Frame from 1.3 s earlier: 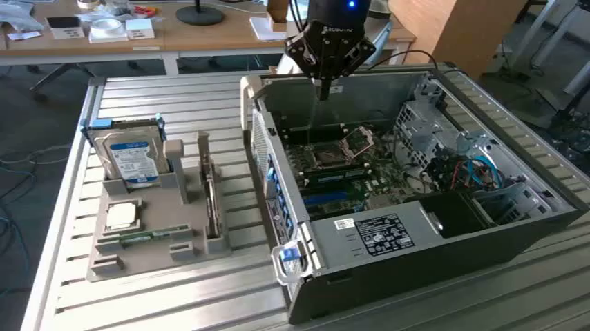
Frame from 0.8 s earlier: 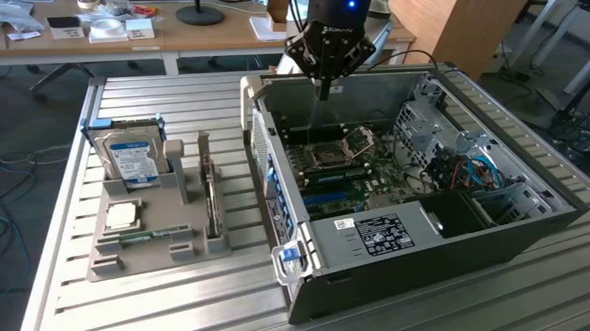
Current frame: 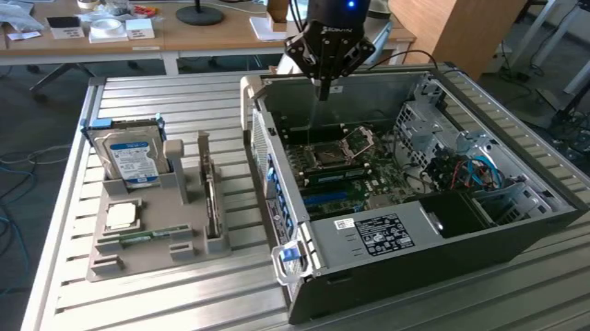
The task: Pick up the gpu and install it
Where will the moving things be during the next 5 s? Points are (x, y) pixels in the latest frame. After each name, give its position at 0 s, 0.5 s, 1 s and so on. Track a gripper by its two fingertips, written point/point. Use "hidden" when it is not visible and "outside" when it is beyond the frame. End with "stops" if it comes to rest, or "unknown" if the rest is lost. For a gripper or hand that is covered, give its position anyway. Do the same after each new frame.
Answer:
gripper: (321, 97)/(320, 97) (318, 98)/(317, 98) (312, 99)/(311, 99) (305, 99)/(305, 99) (299, 99)/(299, 99) (293, 100)/(293, 100) (286, 100)/(286, 101) (278, 101)/(278, 101) (269, 101)/(269, 101) (261, 102)/(261, 102) (252, 102)/(252, 102)

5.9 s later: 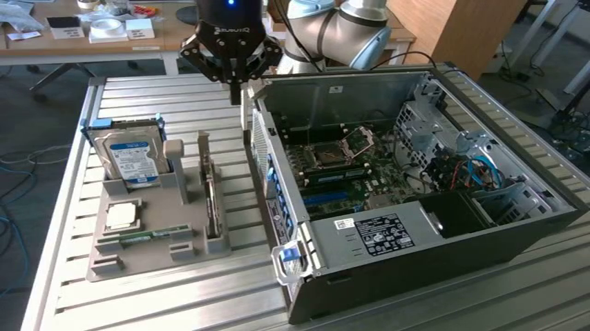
gripper: (236, 102)/(235, 102) (229, 103)/(228, 103) (222, 104)/(222, 104) (214, 105)/(213, 105) (205, 106)/(205, 106) (203, 106)/(203, 106) (202, 106)/(202, 106) (200, 109)/(200, 109) (198, 112)/(197, 112) (196, 116)/(195, 116) (195, 123)/(195, 123)

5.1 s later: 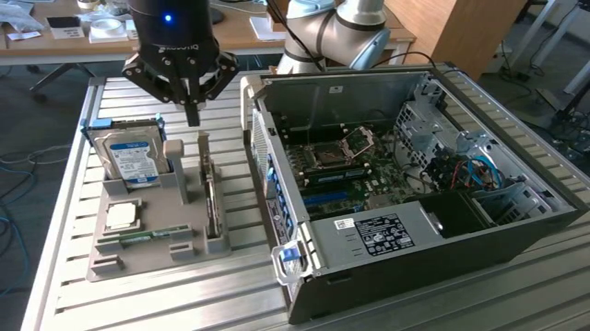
gripper: (195, 124)/(195, 124) (196, 128)/(195, 128) (196, 131)/(196, 131) (196, 133)/(196, 133) (196, 133)/(196, 133) (196, 134)/(195, 134) (196, 134)/(195, 134) (196, 134)/(195, 134) (196, 134)/(195, 134) (203, 134)/(188, 135) (208, 133)/(183, 135)

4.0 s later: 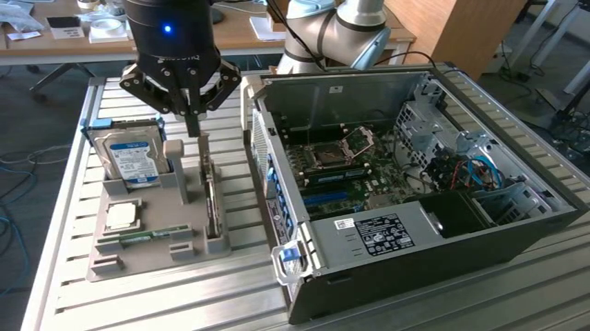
gripper: (196, 134)/(195, 134) (203, 134)/(188, 135) (208, 133)/(183, 135) (208, 134)/(183, 136) (209, 139)/(184, 141) (209, 142)/(185, 144) (209, 142)/(185, 144) (209, 142)/(185, 144) (210, 144)/(185, 146) (210, 149)/(186, 151) (211, 153)/(187, 155)

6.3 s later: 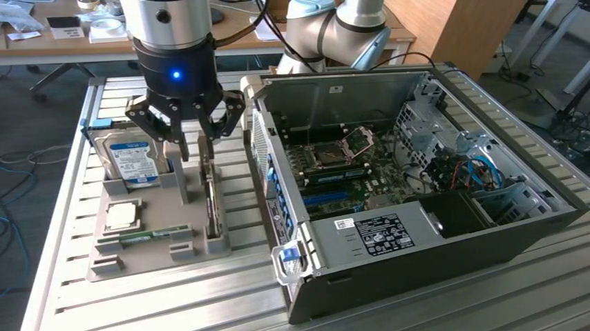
gripper: (211, 156)/(188, 158) (212, 159)/(189, 161) (212, 163)/(190, 165) (213, 167)/(190, 169) (213, 170)/(191, 172) (214, 171)/(192, 173) (215, 174)/(193, 176) (216, 174)/(194, 176) (218, 174)/(196, 177) (218, 178)/(197, 180) (219, 182)/(198, 184)

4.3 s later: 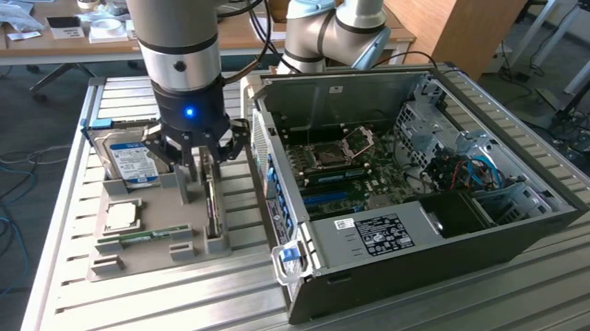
gripper: (218, 176)/(197, 179) (219, 180)/(198, 182) (219, 184)/(198, 186) (220, 187)/(199, 189) (220, 189)/(199, 191) (220, 191)/(200, 194) (221, 194)/(200, 196) (221, 196)/(201, 199) stops

